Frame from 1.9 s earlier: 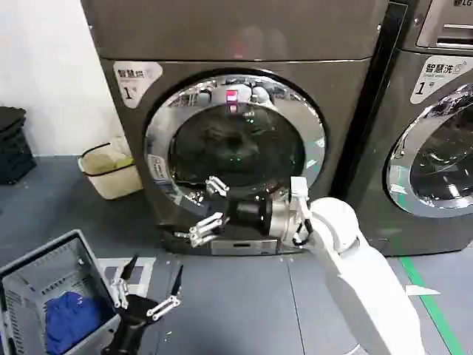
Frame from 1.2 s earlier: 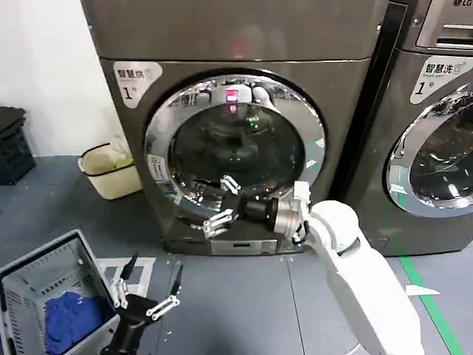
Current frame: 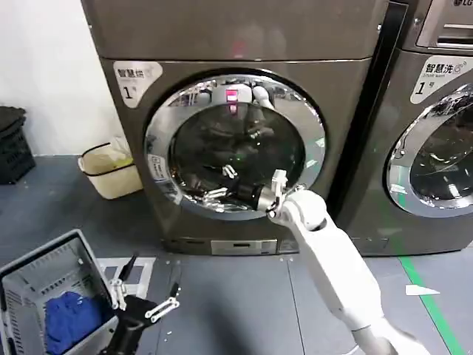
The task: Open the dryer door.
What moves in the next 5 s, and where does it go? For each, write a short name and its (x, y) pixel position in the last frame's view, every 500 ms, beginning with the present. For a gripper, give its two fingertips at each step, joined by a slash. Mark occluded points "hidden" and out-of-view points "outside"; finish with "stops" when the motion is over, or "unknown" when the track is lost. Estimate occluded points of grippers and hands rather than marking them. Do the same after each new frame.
round chrome-rimmed dryer door: (235, 145) (235, 145) (235, 145) (235, 145) (235, 145) (234, 146) (233, 148) (233, 154) (232, 161) (235, 170) (242, 182)
left gripper: (137, 253)/(180, 269) (137, 253)/(180, 269) (137, 254)/(181, 269) (137, 254)/(181, 269) (137, 254)/(181, 270) (137, 255)/(182, 269) (131, 253)/(177, 266) (100, 244)/(147, 254) (69, 235)/(117, 242) (67, 225)/(113, 237) (109, 215)/(146, 243)
right gripper: (202, 166)/(184, 192) (196, 167)/(179, 190) (191, 167)/(174, 189) (186, 168)/(168, 189) (178, 168)/(160, 189) (172, 170)/(153, 193) (167, 174)/(147, 200) (168, 185)/(149, 214) (168, 195)/(151, 228) (178, 208)/(163, 245) (200, 226)/(191, 269)

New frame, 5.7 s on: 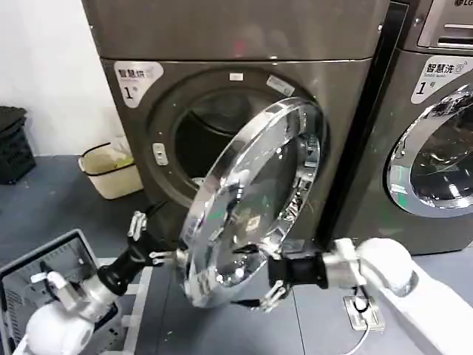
round chrome-rimmed dryer door: (252, 200) (268, 212) (287, 224) (322, 231) (368, 236) (401, 231) (409, 218) (411, 202) (414, 186) stops
left gripper: (166, 200)/(194, 251) (201, 201)/(223, 248) (233, 209)/(252, 255) (270, 213)/(289, 259) (312, 214)/(333, 258) (348, 208)/(370, 252) (350, 203)/(373, 244) (343, 199)/(368, 236) (337, 195)/(364, 228) (260, 214)/(288, 242) (184, 233)/(217, 251)
right gripper: (232, 251)/(230, 302) (329, 228)/(313, 264) outside outside outside outside outside outside outside outside outside

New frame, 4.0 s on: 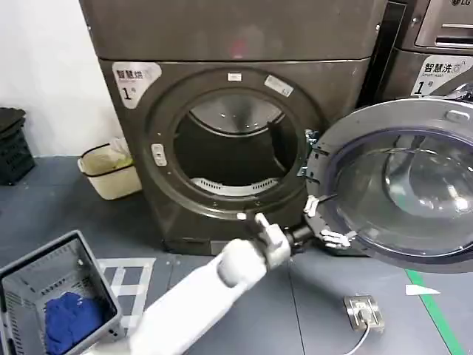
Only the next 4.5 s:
left gripper: (337, 195)/(364, 228) (260, 214)/(288, 242) (184, 233)/(217, 251) (129, 252)/(162, 255) (107, 264)/(135, 263) (98, 270)/(123, 273) (89, 276)/(112, 283) (83, 281)/(104, 290) (81, 284)/(102, 292) (80, 284)/(101, 292)

